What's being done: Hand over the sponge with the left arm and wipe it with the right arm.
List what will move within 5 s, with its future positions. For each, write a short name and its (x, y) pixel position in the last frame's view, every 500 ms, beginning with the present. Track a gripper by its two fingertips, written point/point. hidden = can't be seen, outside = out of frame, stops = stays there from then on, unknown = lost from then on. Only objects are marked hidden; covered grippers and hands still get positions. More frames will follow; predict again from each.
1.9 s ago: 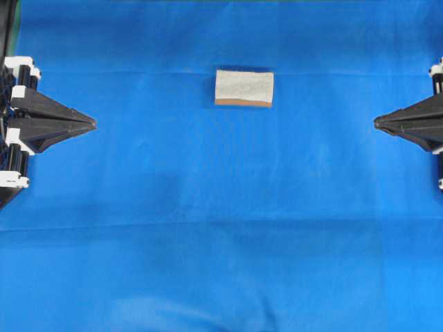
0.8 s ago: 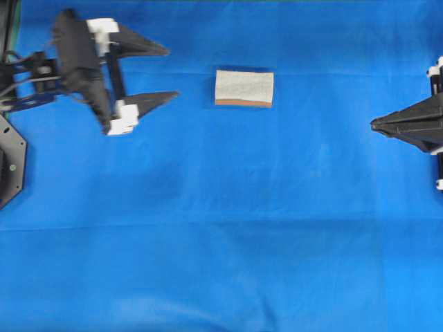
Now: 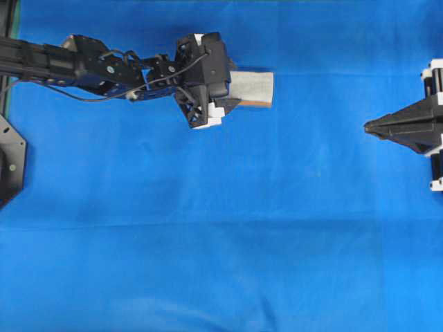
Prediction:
grey and orange sponge: (244, 88) (244, 88) (238, 91) (231, 94) (228, 118) (228, 131) stops
robot's left gripper: (236, 62)/(242, 106) (233, 65)/(240, 102) (231, 80)/(232, 92) (226, 79)/(228, 93) (222, 120)/(223, 135) (223, 121)/(223, 136) (223, 122)/(223, 137) (222, 124)/(222, 140) (221, 126)/(221, 140) (222, 127)/(222, 139) (183, 99)/(182, 154)
robot's right gripper: (372, 137)/(370, 121) (368, 139)/(367, 123) (368, 139)/(367, 123) (368, 139)/(367, 123) (366, 138)/(365, 122) (326, 144)/(325, 117) (247, 152)/(247, 98) (225, 156)/(227, 106) (228, 151)/(229, 114) (228, 145)/(228, 120) (232, 143)/(232, 117)

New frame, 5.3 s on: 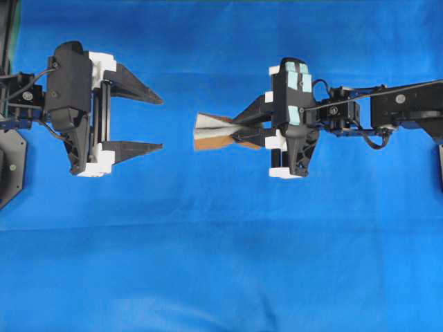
grey and orange sponge: (227, 132) (238, 151) (240, 151) (245, 131) (249, 98) (244, 136) (241, 165) (246, 134) (254, 83) (245, 143) (244, 170)
robot's right gripper: (233, 143)/(233, 118) (242, 160)/(242, 137) (246, 171)/(247, 150) (248, 131)/(252, 111) (254, 91)/(260, 72) (248, 157)/(250, 137) (251, 197)/(250, 176) (253, 122)/(256, 103) (257, 91)/(262, 72) (249, 189)/(248, 169) (251, 193)/(250, 173)

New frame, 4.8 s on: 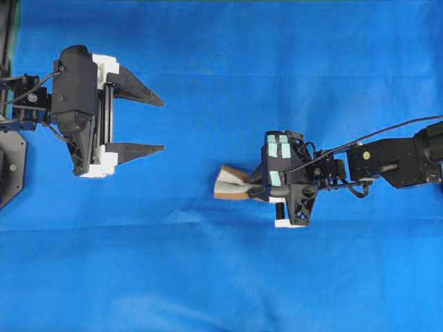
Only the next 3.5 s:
grey and orange sponge: (242, 184) (246, 149) (247, 134) stops
robot's right gripper: (251, 203)/(250, 183) (251, 153)/(252, 133) (252, 138)/(254, 119) (251, 144)/(252, 124) (249, 161)/(252, 119) (256, 147)/(260, 100) (274, 141)/(278, 88) (285, 138)/(289, 85)

